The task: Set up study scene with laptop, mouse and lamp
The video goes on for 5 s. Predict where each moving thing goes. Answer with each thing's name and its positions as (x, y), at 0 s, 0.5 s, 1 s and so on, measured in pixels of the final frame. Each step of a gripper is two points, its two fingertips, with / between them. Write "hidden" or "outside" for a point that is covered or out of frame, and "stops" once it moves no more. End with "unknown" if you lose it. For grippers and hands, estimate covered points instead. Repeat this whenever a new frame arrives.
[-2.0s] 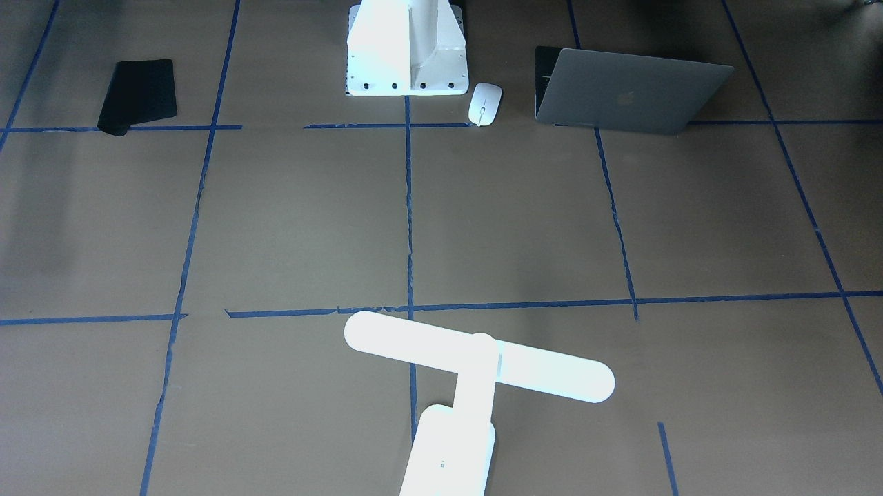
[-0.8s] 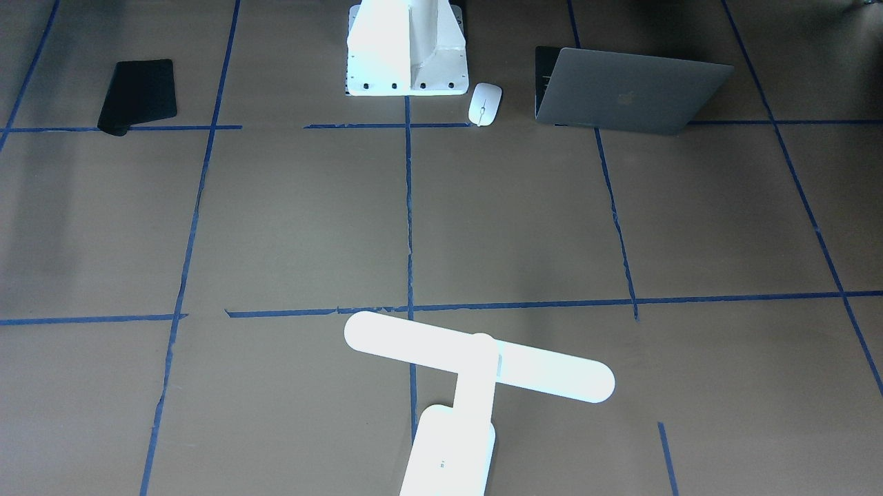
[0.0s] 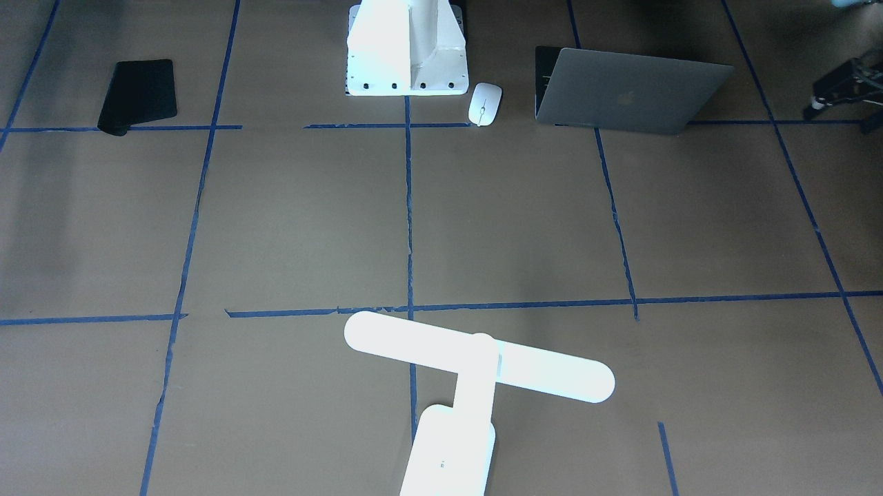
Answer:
grey laptop: (628, 91) (628, 91) (628, 91) (628, 91) (628, 91) (627, 89) (627, 86) (632, 99) (633, 131) (593, 181) (550, 226)
robot's left gripper: (835, 120)/(783, 111) (758, 73)/(713, 87) (699, 43)/(669, 74) (677, 37)/(661, 74) (660, 43)/(651, 80) (655, 46)/(649, 79) (650, 55)/(646, 77) (643, 71)/(643, 73) (660, 116)/(660, 118) (626, 174)/(626, 176) (556, 219)/(556, 222)

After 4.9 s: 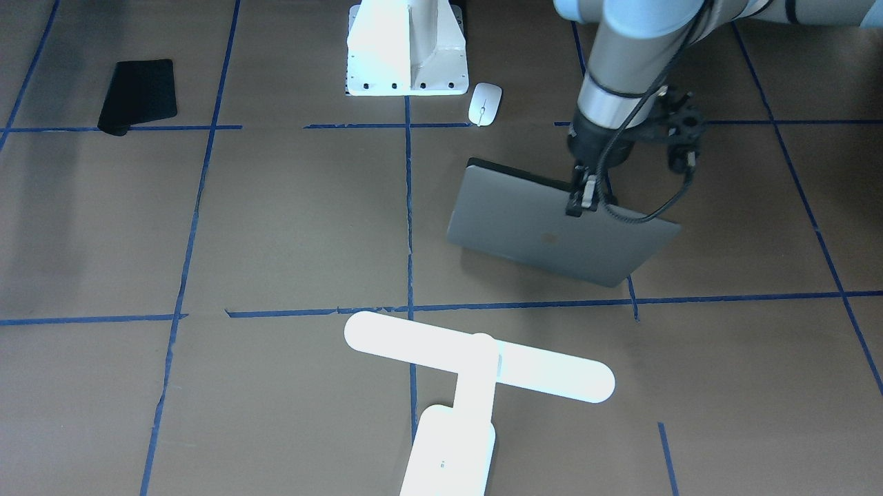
grey laptop: (557, 225) (504, 236) (450, 248) (412, 257) (415, 261) stops
robot's left gripper: (567, 215)/(567, 217) (471, 235)/(471, 238) (417, 247)/(417, 250) (419, 266)/(419, 269) (424, 267)/(424, 282) (424, 258)/(425, 296) (463, 244)/(465, 282) (500, 226)/(499, 262) (506, 225)/(505, 261) stops
robot's right gripper: outside outside outside outside outside outside (76, 170)/(30, 180) (115, 125)/(71, 129) (112, 108)/(72, 111) (123, 109)/(85, 111) (124, 109)/(89, 110)

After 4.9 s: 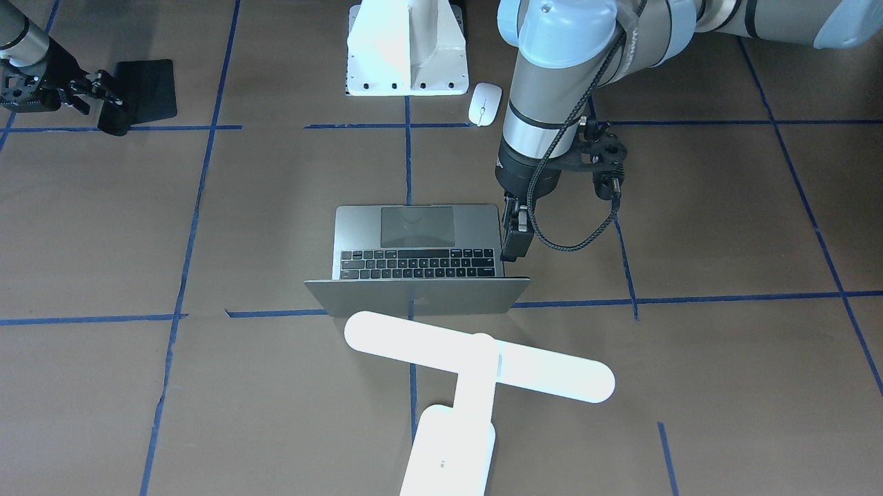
black mouse pad: (139, 94) (139, 94) (150, 93) (182, 110) (223, 170) (257, 228) (269, 284) (270, 292) stops
robot's left gripper: (509, 225)/(508, 260) (509, 225)/(508, 260) (511, 225)/(509, 261) (513, 226)/(511, 262) (518, 229)/(517, 264) (529, 219)/(528, 254) (538, 210)/(538, 244) (542, 201)/(538, 233) (545, 142)/(520, 171) (521, 102)/(487, 118) (512, 94)/(470, 97)
robot's right gripper: (124, 109)/(87, 110) (125, 109)/(96, 110) (118, 109)/(116, 109) (161, 110)/(161, 110) (207, 173)/(207, 173) (233, 260)/(232, 260) (237, 304)/(236, 304) (242, 314)/(226, 313) (224, 317)/(185, 313) (199, 323)/(158, 317) (193, 325)/(152, 319)

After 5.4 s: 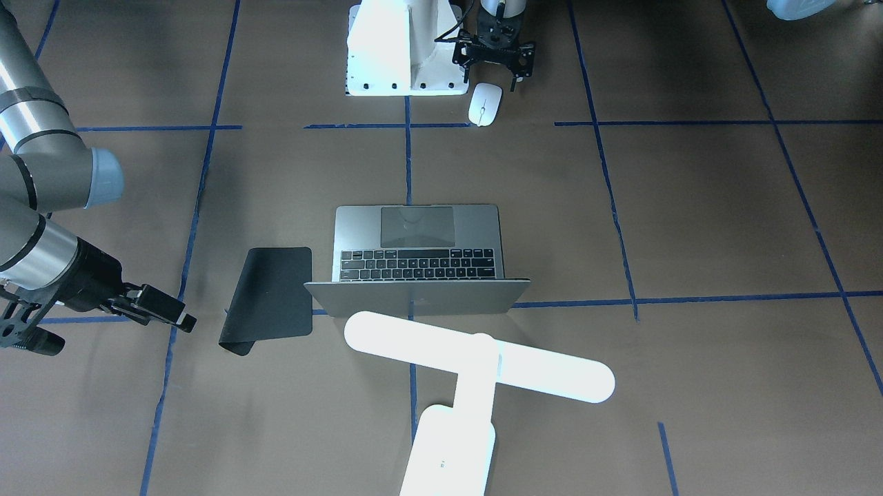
white computer mouse: (484, 103) (484, 103) (484, 103) (484, 103) (484, 103) (484, 103) (487, 108) (485, 115) (459, 126) (433, 137) (384, 169)
robot's left gripper: (509, 90)/(467, 83) (514, 101)/(474, 89) (510, 111)/(471, 99) (501, 113)/(462, 101) (503, 114)/(465, 102) (504, 115)/(467, 103) (498, 107)/(471, 98) (503, 120)/(476, 113) (481, 133)/(453, 125) (437, 145)/(408, 137) (386, 174)/(356, 167)
robot's right gripper: (191, 326)/(151, 320) (191, 325)/(150, 319) (190, 322)/(150, 317) (191, 322)/(150, 316) (191, 322)/(151, 316) (191, 322)/(150, 316) (191, 322)/(151, 316) (192, 323)/(151, 317) (191, 323)/(150, 318) (182, 325)/(142, 318) (166, 330)/(127, 322)

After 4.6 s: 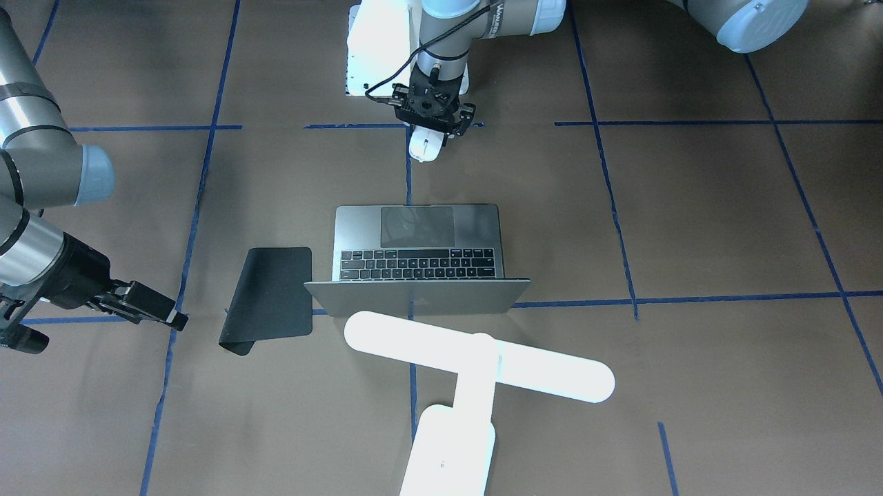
white computer mouse: (428, 139) (374, 176) (321, 213) (278, 246) (260, 268) (264, 284) (268, 294) (262, 284) (262, 281) (267, 284) (269, 287)
robot's left gripper: (429, 148)/(400, 140) (377, 181)/(346, 174) (329, 214)/(298, 208) (294, 245)/(261, 239) (276, 275)/(241, 268) (284, 297)/(249, 292) (284, 293)/(249, 290) (277, 282)/(242, 279) (278, 282)/(242, 280) (285, 286)/(250, 284) (292, 284)/(248, 280)
robot's right gripper: (179, 325)/(139, 319) (162, 331)/(123, 323) (143, 336)/(105, 327) (145, 336)/(106, 327) (149, 335)/(110, 327) (152, 333)/(112, 324) (153, 332)/(114, 323) (150, 331)/(111, 323) stops

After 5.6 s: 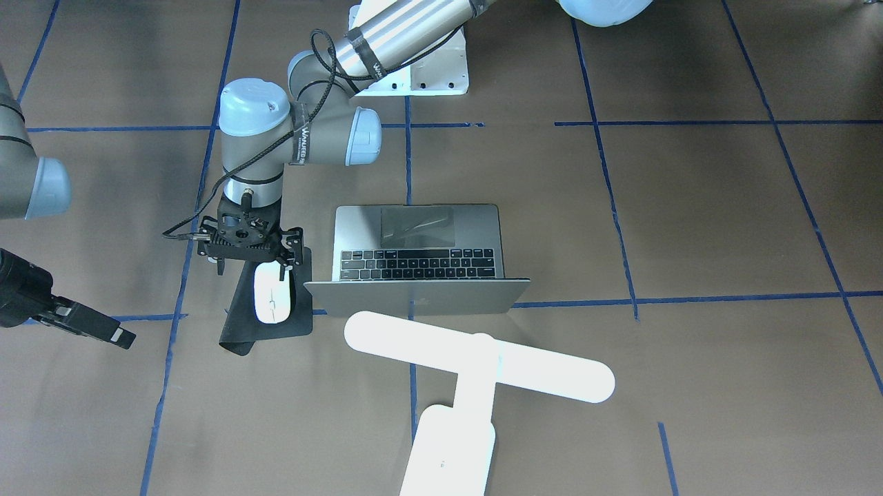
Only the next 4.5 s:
robot's left gripper: (280, 279)/(224, 273) (285, 254)/(227, 246) (361, 236)/(303, 226) (489, 253)/(435, 241) (611, 263)/(559, 248) (743, 262)/(692, 247) (855, 248)/(800, 233) outside outside outside
robot's right gripper: (131, 341)/(92, 330) (81, 357)/(32, 349) (4, 344)/outside outside outside outside outside outside outside outside

